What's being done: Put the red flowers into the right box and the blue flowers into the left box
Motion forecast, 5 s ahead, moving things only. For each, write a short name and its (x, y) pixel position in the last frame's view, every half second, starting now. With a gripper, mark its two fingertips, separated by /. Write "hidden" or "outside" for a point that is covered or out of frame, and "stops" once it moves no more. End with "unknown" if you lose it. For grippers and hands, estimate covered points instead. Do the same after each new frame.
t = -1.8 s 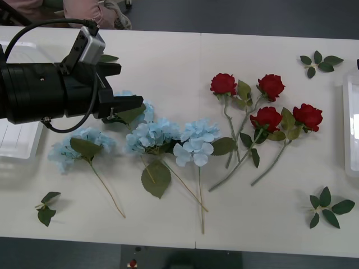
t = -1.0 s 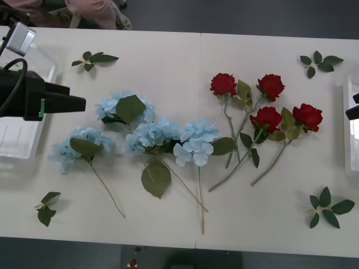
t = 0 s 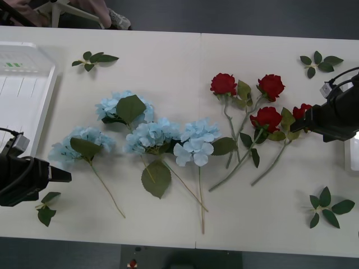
blue hydrangea: (86, 159) (86, 159) (90, 157) (94, 156) (96, 155) (90, 154) hidden hidden hidden (8, 105) (8, 108)
red rose: (291, 133) (291, 133) (291, 133) (291, 134) (292, 134) (295, 136) (315, 140) (344, 145) hidden hidden hidden
left gripper: (71, 177)/(63, 175) (92, 162)/(87, 156) (103, 142)/(95, 150) (106, 147)/(94, 153) (106, 150)/(92, 155) (98, 149)/(91, 151) outside outside outside outside outside
right gripper: (291, 129)/(301, 124) (288, 132)/(298, 131) (282, 134)/(293, 136) (281, 137)/(292, 140) (282, 140)/(292, 144) (287, 142)/(293, 144) outside outside outside outside outside

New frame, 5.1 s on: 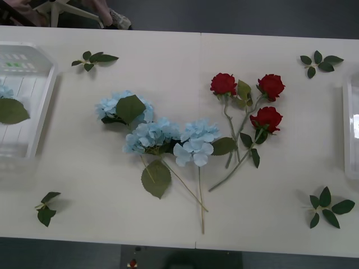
red rose: (255, 140) (255, 140) (255, 140) (255, 140) (255, 140) (255, 140) (256, 141) (280, 127) (300, 115) hidden hidden
left gripper: outside (2, 67)/(0, 63) (54, 122)/(45, 121) (98, 135)/(88, 137) (117, 128)/(107, 131) (131, 120)/(119, 124) (136, 118)/(125, 123) (132, 120)/(125, 122) (130, 121)/(126, 122) outside outside
right gripper: outside outside (288, 106)/(299, 103) (255, 127)/(268, 128) (246, 132)/(259, 136) (247, 137)/(259, 142) (252, 141)/(256, 143) (276, 126)/(280, 128) (295, 114)/(299, 115) outside outside

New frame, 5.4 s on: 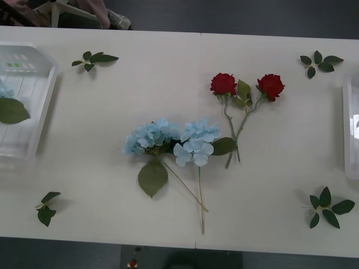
red rose: (258, 104) (258, 104) (258, 104) (258, 104) (258, 104) (258, 104) (258, 104) (259, 105) (259, 105) (264, 105) (306, 79)
left gripper: outside outside outside outside outside outside (125, 147)/(113, 150) (142, 148)/(130, 152) (159, 150)/(146, 154) (168, 153)/(154, 157) (162, 156)/(155, 157)
right gripper: outside outside (289, 92)/(301, 91) (266, 97)/(277, 97) (247, 103)/(259, 105) (243, 107)/(255, 111) (242, 111)/(253, 115) (244, 113)/(252, 116) (246, 115)/(251, 116) (253, 116)/(256, 117) (298, 89)/(302, 90)

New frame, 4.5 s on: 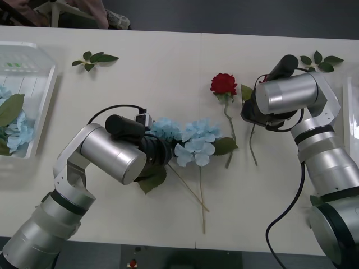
blue hydrangea: (160, 156) (160, 156) (158, 156) (139, 145) (68, 119) (17, 82) (4, 61) (5, 68) (11, 73) stops
red rose: (264, 105) (306, 79) hidden hidden hidden hidden hidden hidden hidden hidden hidden
left gripper: (168, 153)/(154, 157) (162, 156)/(155, 157) (157, 156)/(153, 157) (140, 145)/(137, 146) (64, 119)/(60, 119) outside outside outside outside outside outside
right gripper: (253, 116)/(256, 117) (298, 89)/(302, 90) outside outside outside outside outside (308, 81)/(319, 78) (253, 90)/(265, 88) (220, 100)/(233, 100) (220, 107)/(234, 108)

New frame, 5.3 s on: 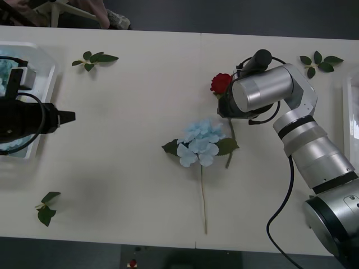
red rose: (225, 105) (225, 105) (226, 106) (228, 106) (230, 106) (231, 106) stops
left gripper: (75, 116)/(63, 117) (137, 144)/(123, 145) (182, 166)/(168, 166) (205, 171)/(189, 171) (213, 165)/(195, 165) (216, 165)/(197, 165) (215, 169)/(196, 167) (212, 170)/(195, 168) (210, 170)/(195, 168) (206, 170)/(197, 168) (203, 169)/(199, 169)
right gripper: (220, 111)/(234, 113) (222, 112)/(234, 113) (224, 113)/(232, 114) (228, 114)/(232, 114) (230, 113)/(235, 113) (232, 105)/(243, 107) (229, 102)/(243, 104) (226, 105)/(241, 108) (227, 111)/(241, 113) (231, 112)/(241, 113) (236, 113)/(241, 114)

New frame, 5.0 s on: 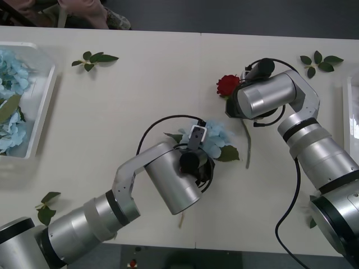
blue hydrangea: (203, 157) (133, 115) (17, 61) hidden hidden hidden hidden hidden hidden hidden hidden
red rose: (233, 106) (237, 107) (244, 98) (278, 83) hidden hidden hidden hidden hidden hidden hidden
left gripper: (203, 169)/(199, 169) (126, 124)/(122, 124) outside outside outside outside outside (43, 117)/(27, 113) (106, 130)/(81, 116) (148, 137)/(119, 113) (154, 136)/(129, 106)
right gripper: (236, 113)/(241, 114) (239, 114)/(242, 114) (246, 103)/(250, 104) (278, 89)/(282, 89) outside outside outside outside outside outside outside

